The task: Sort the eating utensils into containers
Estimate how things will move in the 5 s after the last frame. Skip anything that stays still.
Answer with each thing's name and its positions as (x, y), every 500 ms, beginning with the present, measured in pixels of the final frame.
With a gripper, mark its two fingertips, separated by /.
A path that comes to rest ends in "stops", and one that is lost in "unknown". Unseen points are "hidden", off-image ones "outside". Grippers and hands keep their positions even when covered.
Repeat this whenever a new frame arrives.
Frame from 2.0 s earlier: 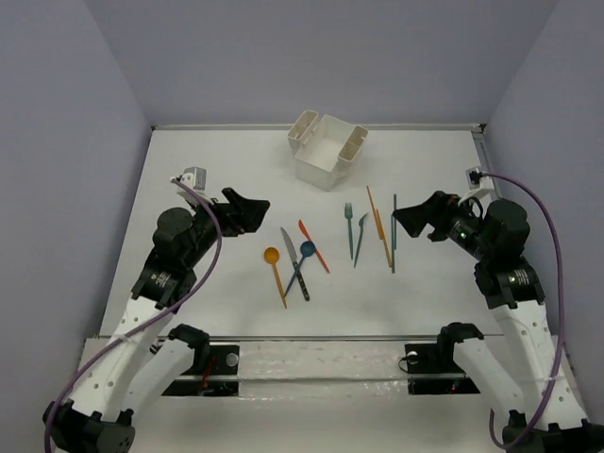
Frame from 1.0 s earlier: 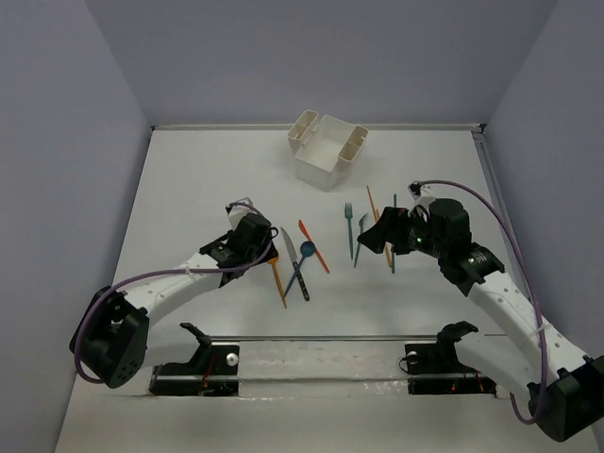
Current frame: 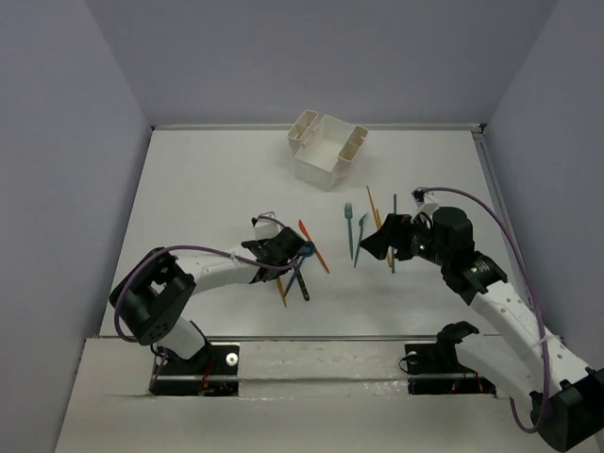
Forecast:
orange spoon: (276, 274) (274, 244) hidden hidden (291, 100) (290, 109) hidden hidden (297, 119) stops
robot's left gripper: (274, 266)/(277, 265) (270, 245)/(271, 244) (269, 147)/(270, 147) (282, 85)/(283, 85) (285, 92)/(286, 92) (286, 102)/(286, 102) (279, 108)/(301, 103) (294, 112)/(315, 109) (287, 252)/(298, 253) (301, 258)/(309, 260) (299, 258)/(305, 260)

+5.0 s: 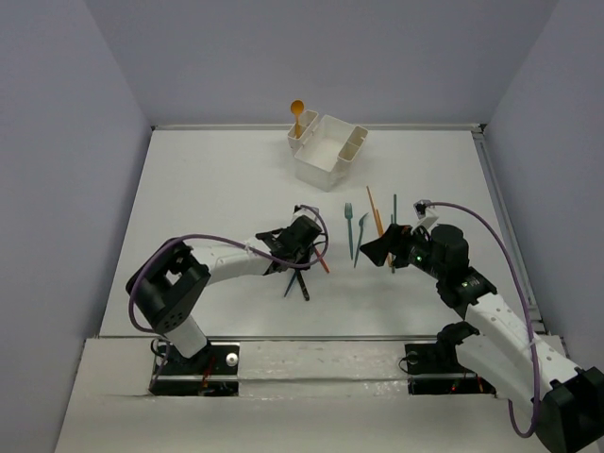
orange spoon: (297, 119) (297, 119) (297, 119) (297, 119) (297, 119) (297, 119) (295, 124) hidden hidden (291, 133) (291, 133)
blue spoon: (300, 264) (300, 263) (311, 211) hidden hidden hidden hidden hidden hidden (293, 130) (293, 130)
robot's left gripper: (299, 258)/(305, 260) (303, 257)/(304, 258) (313, 199)/(315, 199) (285, 77)/(287, 77) (282, 74)/(283, 74) (285, 97)/(287, 96) (288, 118)/(289, 118) (279, 122)/(298, 117) (268, 109)/(297, 101) (248, 166)/(271, 159) (214, 199)/(247, 192)
robot's right gripper: (360, 246)/(380, 244) (360, 247)/(380, 244) (360, 246)/(381, 244) (359, 248)/(379, 245) (357, 247)/(377, 245) (357, 248)/(376, 245) (357, 246)/(377, 243) (358, 247)/(379, 244) (356, 238)/(370, 237) (326, 243)/(341, 238) (296, 261)/(315, 252)

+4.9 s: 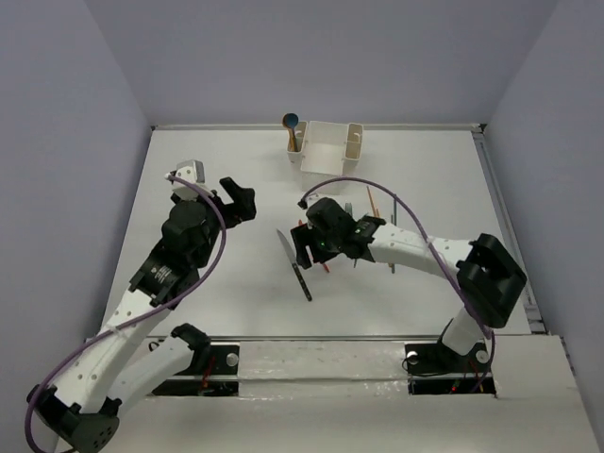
steel knife with black handle: (294, 265) (294, 265) (292, 238) (323, 146) (357, 85) (361, 93) (355, 110) (363, 114) stops
robot's left gripper: (221, 197)/(252, 190) (198, 202)/(233, 197) (196, 206)/(232, 203) (197, 208)/(233, 206) (192, 208)/(229, 204) stops
robot's right gripper: (300, 259)/(319, 250) (288, 267)/(302, 261) (296, 264)/(297, 263) (321, 140)/(322, 140) (358, 88)/(359, 88) (363, 96)/(364, 96) (353, 107)/(364, 107) (355, 112)/(374, 111) (313, 211)/(330, 203) (314, 250)/(325, 244) (312, 241)/(314, 240)

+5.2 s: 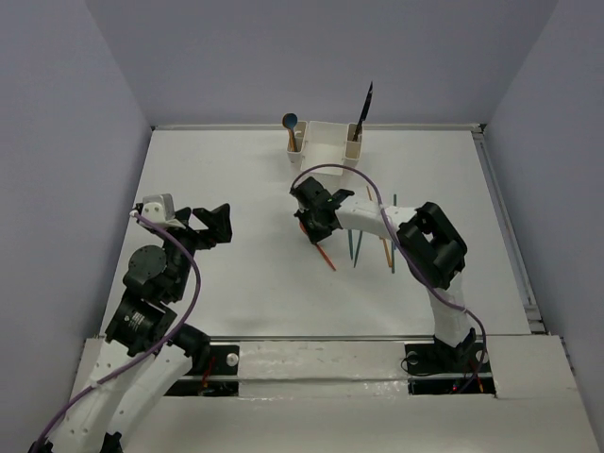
orange plastic knife: (316, 245) (323, 181) (342, 135) (358, 102) (357, 106) (352, 125) (358, 123) stops
teal fork: (349, 228) (349, 228) (349, 228) (349, 228) (349, 228) (349, 228) (349, 228) (349, 228) (349, 228) (348, 207) (343, 154)
robot's right gripper: (315, 239)/(315, 239) (314, 196)/(314, 196) (363, 107)/(363, 107) (362, 96)/(362, 96) (363, 96)/(363, 96) (348, 115)/(367, 113) (357, 117)/(385, 117) (360, 212)/(370, 211) (348, 231)/(356, 230) (350, 224)/(350, 224) (343, 169)/(343, 169)

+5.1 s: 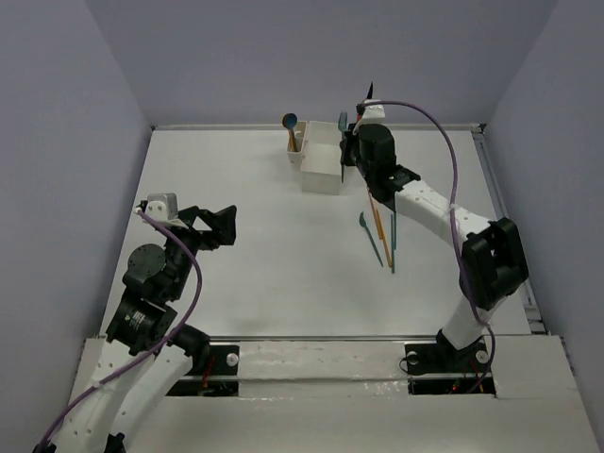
teal fork: (343, 143) hidden hidden hidden (361, 139) (361, 139) (361, 139) (361, 139) hidden (361, 139) (361, 139)
teal fork: (370, 237) (370, 237) (370, 237) (370, 237) (369, 237) (367, 236) (363, 220) (353, 153) (352, 119) (357, 119) (357, 132)
robot's right gripper: (346, 142)/(346, 142) (360, 116)/(360, 116) (358, 125)/(359, 125) (349, 123)/(374, 122) (362, 204)/(373, 204) (364, 232)/(374, 231) (365, 224)/(365, 224) (356, 122)/(356, 122) (357, 111)/(357, 111) (359, 114)/(360, 114) (351, 125)/(373, 124)

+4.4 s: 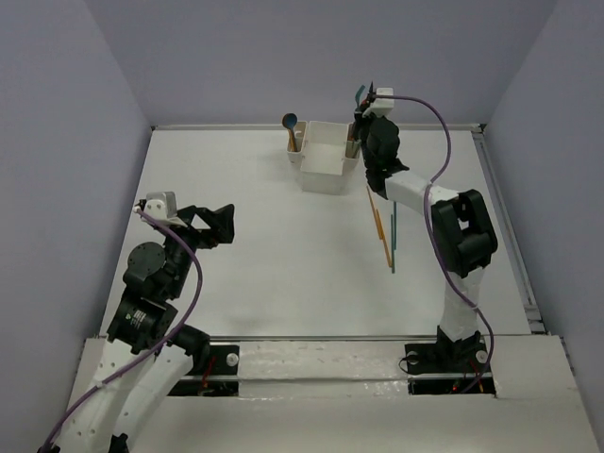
teal fork: (357, 116) (357, 130) (358, 140) stops
orange chopstick: (374, 212) (374, 212) (374, 212) (374, 212) (373, 212) (371, 212) (355, 211) (318, 216) (312, 222) (309, 224) (304, 216)
robot's left gripper: (196, 205)/(232, 203) (196, 205)/(231, 203) (216, 203)/(248, 204) (217, 204)/(249, 204) (216, 204)/(248, 204) (223, 205)/(254, 205) (265, 206)/(281, 205) (290, 206)/(299, 204) (291, 198)/(299, 196) (297, 197)/(303, 195) (298, 194)/(298, 194)
robot's right gripper: (361, 109)/(361, 109) (348, 127)/(370, 125) (377, 174)/(381, 174) (373, 200)/(378, 200) (372, 203)/(376, 203) (372, 203)/(372, 203) (348, 191)/(348, 191) (311, 203)/(311, 203) (304, 209)/(304, 209) (300, 211)/(300, 211) (299, 209)/(299, 209)

